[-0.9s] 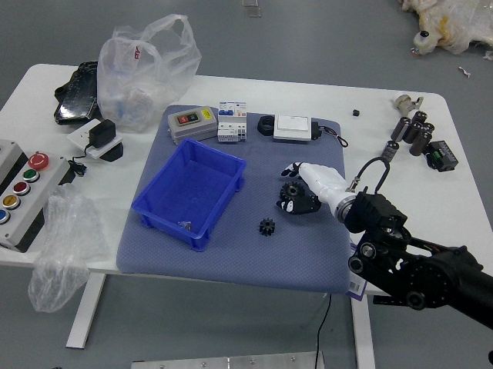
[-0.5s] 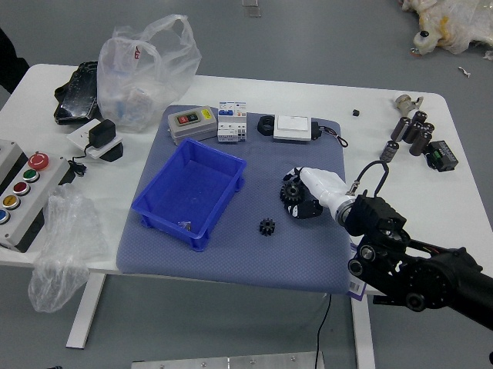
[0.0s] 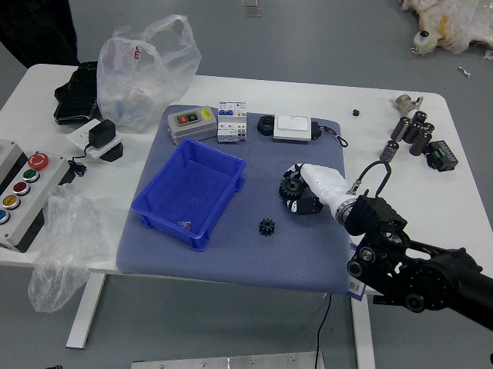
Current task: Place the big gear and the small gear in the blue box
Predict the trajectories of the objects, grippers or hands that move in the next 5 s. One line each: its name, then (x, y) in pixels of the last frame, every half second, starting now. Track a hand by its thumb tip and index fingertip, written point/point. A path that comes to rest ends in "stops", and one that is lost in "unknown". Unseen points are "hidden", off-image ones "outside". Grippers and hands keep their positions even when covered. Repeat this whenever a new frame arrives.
big black gear: (292, 188) (254, 156) (230, 169) (210, 174) (203, 170) stops
small black gear: (267, 227) (267, 227) (267, 227) (267, 227) (267, 227) (267, 227) (267, 227) (268, 217) (270, 205) stops
right robot hand: (288, 203)/(285, 175) (250, 172)/(247, 143) (229, 175)/(220, 140) (223, 173)/(217, 131) (252, 181)/(253, 136) (260, 209)/(266, 163) (263, 219)/(274, 174) (271, 209)/(284, 165) (281, 196)/(295, 151) (277, 200)/(288, 155) (261, 205)/(267, 160)
human hand on the left: outside (76, 51)/(76, 59) (116, 41)/(114, 50) (139, 35)/(137, 44) (182, 32)/(180, 38) (182, 33)/(180, 40) (179, 26)/(177, 34) (178, 22)/(176, 29) (178, 18)/(176, 25) outside outside
human hand on the right: outside outside outside (274, 43)/(278, 47) (303, 63)/(306, 67) (310, 66)/(313, 71) (269, 105)/(277, 110) (263, 156)/(267, 163) (269, 208)/(265, 217) (283, 69)/(281, 77) (308, 39)/(308, 43)

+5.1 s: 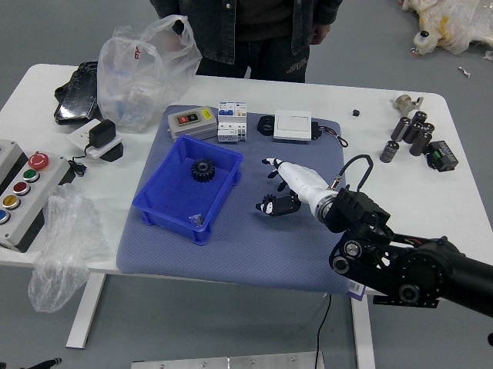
small black gear: (270, 203) (270, 203) (270, 200) (270, 179) (226, 145) (205, 160) (179, 177) (185, 179) stops
right robot hand: (257, 206)/(263, 161) (267, 212)/(265, 182) (269, 211)/(266, 190) (270, 191)/(265, 172) (229, 158)/(221, 136) (209, 171)/(200, 149) (223, 160)/(218, 114) (269, 127)/(274, 86) (341, 115)/(356, 80) (404, 105)/(424, 76) (411, 106)/(431, 81)
human hand on the left: outside (187, 28)/(184, 35) (193, 13)/(190, 20) outside outside outside outside outside outside outside outside
human hand on the right: (313, 41)/(314, 44) (318, 54)/(321, 58) (302, 54)/(306, 58) (210, 34)/(216, 35) (66, 29)/(73, 33) outside outside outside outside outside outside

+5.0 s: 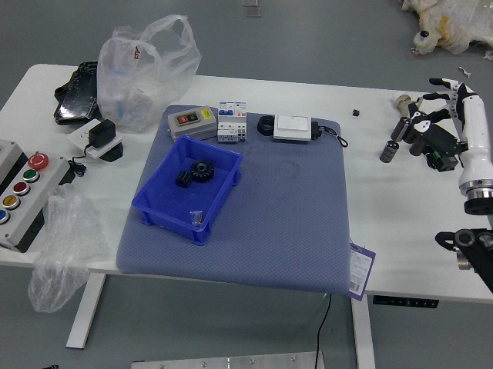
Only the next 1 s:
right robot hand: (411, 106)/(431, 81) (383, 101)/(398, 78) (353, 110)/(369, 86)

